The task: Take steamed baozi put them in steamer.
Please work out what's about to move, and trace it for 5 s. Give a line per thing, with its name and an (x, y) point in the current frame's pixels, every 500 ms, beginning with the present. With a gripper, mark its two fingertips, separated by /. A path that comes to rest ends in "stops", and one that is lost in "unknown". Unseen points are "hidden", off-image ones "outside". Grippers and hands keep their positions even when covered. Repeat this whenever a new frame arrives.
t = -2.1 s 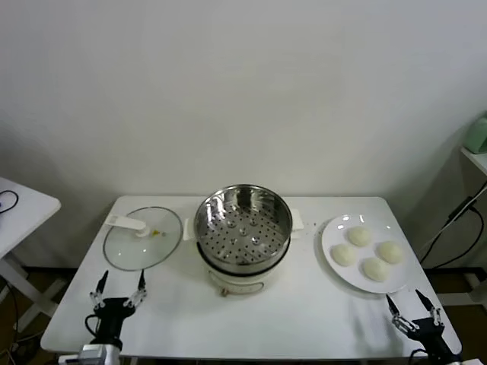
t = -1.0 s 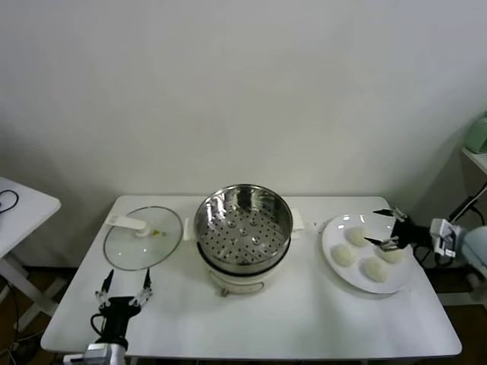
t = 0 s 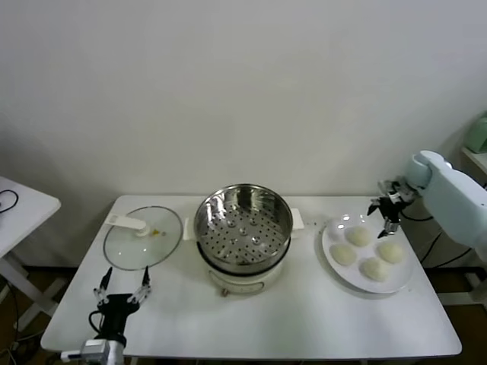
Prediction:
white baozi: (359, 236) (359, 236) (359, 236) (359, 234) (359, 232) (358, 213) (324, 173) (274, 187) (263, 197) (251, 207) (247, 211)
robot's left gripper: (109, 270)/(144, 268) (107, 274)/(142, 271) (107, 276)/(142, 273) (106, 278)/(141, 275) (103, 281)/(138, 278) (103, 282)/(138, 279) (106, 285)/(140, 282) (111, 281)/(145, 279) (110, 281)/(144, 279) stops
robot's right gripper: (366, 217)/(376, 240) (357, 224)/(366, 246) (355, 226)/(363, 248) (355, 227)/(363, 248) (354, 225)/(362, 244) (349, 197)/(359, 216) (305, 166)/(323, 184) (255, 187)/(277, 200) (233, 202)/(257, 208) (234, 209)/(257, 213) (232, 211)/(258, 215)

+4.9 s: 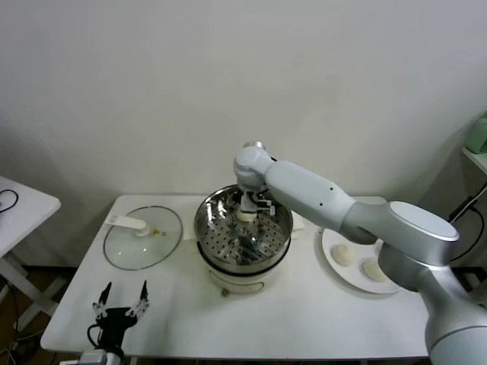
white baozi: (344, 254) (344, 254) (344, 254) (344, 254) (344, 254) (344, 254) (344, 254) (341, 252) (335, 236) (313, 188) (263, 187)
robot's left gripper: (109, 285)/(143, 282) (109, 282)/(143, 280) (113, 278)/(147, 276) (115, 281)/(149, 279) (112, 283)/(146, 281) (111, 284)/(145, 282) (113, 283)/(147, 281) (113, 284)/(147, 281) (113, 283)/(147, 280) (120, 279)/(154, 277) (119, 281)/(153, 280)
robot's right gripper: (232, 212)/(258, 215) (238, 197)/(266, 201) (293, 179)/(316, 200) (337, 211)/(350, 238) (348, 233)/(356, 258) (340, 240)/(347, 264) (341, 243)/(348, 267) (337, 245)/(342, 265) (336, 227)/(340, 247) (312, 174)/(315, 195) (254, 179)/(259, 200)

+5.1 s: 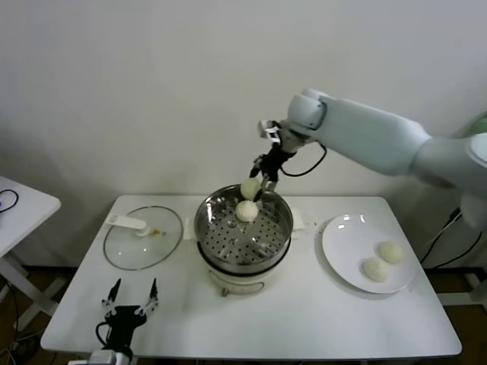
white baozi: (251, 189) (226, 214) (221, 227) (221, 228) stops
robot's right gripper: (245, 185)/(250, 206) (223, 209)/(228, 230) (218, 221)/(224, 241) (217, 223)/(223, 243) (217, 221)/(223, 244) (231, 206)/(241, 230) (299, 199)/(314, 225) (356, 230)/(371, 256) (374, 252)/(390, 278) (368, 256)/(383, 282) (366, 258)/(381, 283)

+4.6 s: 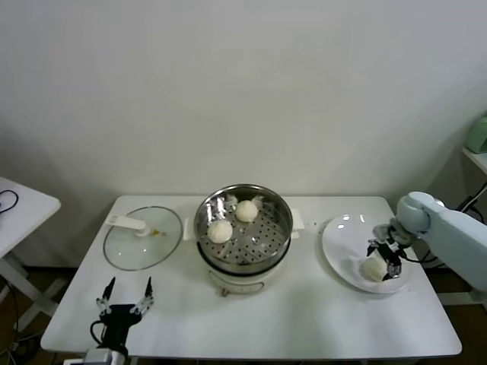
white baozi: (375, 268) (374, 266) (373, 264) (344, 237) (309, 204) (288, 210) (271, 226) (254, 242) (254, 249) stops
robot's right gripper: (367, 256)/(381, 282) (366, 258)/(380, 283) (366, 259)/(377, 278) (351, 231)/(365, 248) (301, 196)/(322, 208) (249, 211)/(272, 214) (236, 240)/(260, 240) (238, 250)/(261, 249) (241, 254)/(264, 251) (239, 256)/(266, 252) (237, 251)/(267, 247)

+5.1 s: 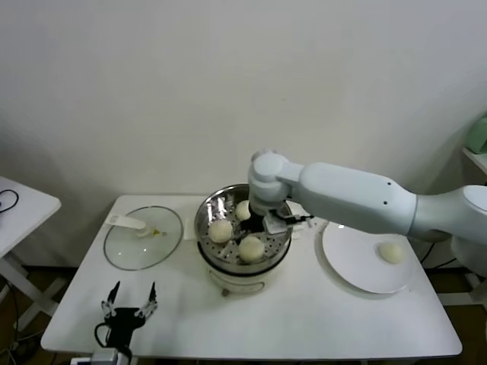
white baozi: (390, 252) (390, 252) (390, 252) (390, 252) (390, 252) (390, 252) (392, 252) (392, 249) (372, 234) (340, 211) (304, 197)
robot's left gripper: (117, 285)/(151, 284) (116, 277)/(150, 277) (122, 270)/(156, 271) (127, 269)/(161, 270) (126, 271)/(160, 272) (125, 271)/(158, 272) (125, 271)/(159, 271) (124, 271)/(158, 271) (123, 271)/(156, 272) (126, 270)/(160, 271) (129, 267)/(163, 268)
robot's right gripper: (237, 248)/(267, 244) (254, 205)/(285, 213) (332, 189)/(350, 215) (392, 213)/(404, 240) (398, 229)/(408, 255) (387, 241)/(396, 266) (387, 240)/(396, 264) (387, 243)/(394, 263) (387, 235)/(393, 253) (356, 204)/(360, 223) (304, 187)/(309, 206)

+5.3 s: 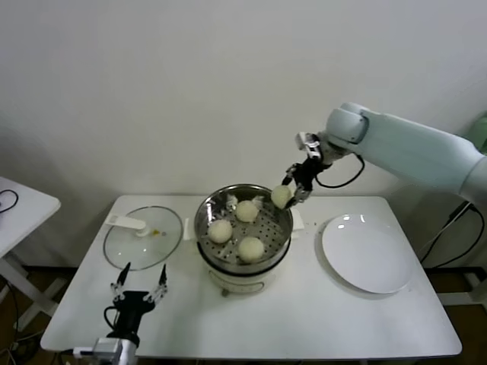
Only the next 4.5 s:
white baozi: (282, 196) (264, 215) (265, 224) (269, 224) stops
robot's left gripper: (128, 265)/(163, 266) (126, 263)/(160, 264) (125, 264)/(160, 264) (126, 264)/(160, 265) (126, 264)/(160, 264) (126, 263)/(161, 264) (125, 261)/(160, 261) (126, 261)/(160, 262) (122, 265)/(157, 266) (118, 265)/(153, 265)
robot's right gripper: (284, 190)/(288, 209) (261, 211)/(266, 229) (264, 219)/(269, 236) (268, 219)/(272, 236) (268, 215)/(274, 238) (263, 206)/(270, 229) (266, 188)/(270, 213) (292, 174)/(289, 202) (318, 167)/(302, 192) (349, 191)/(323, 205)

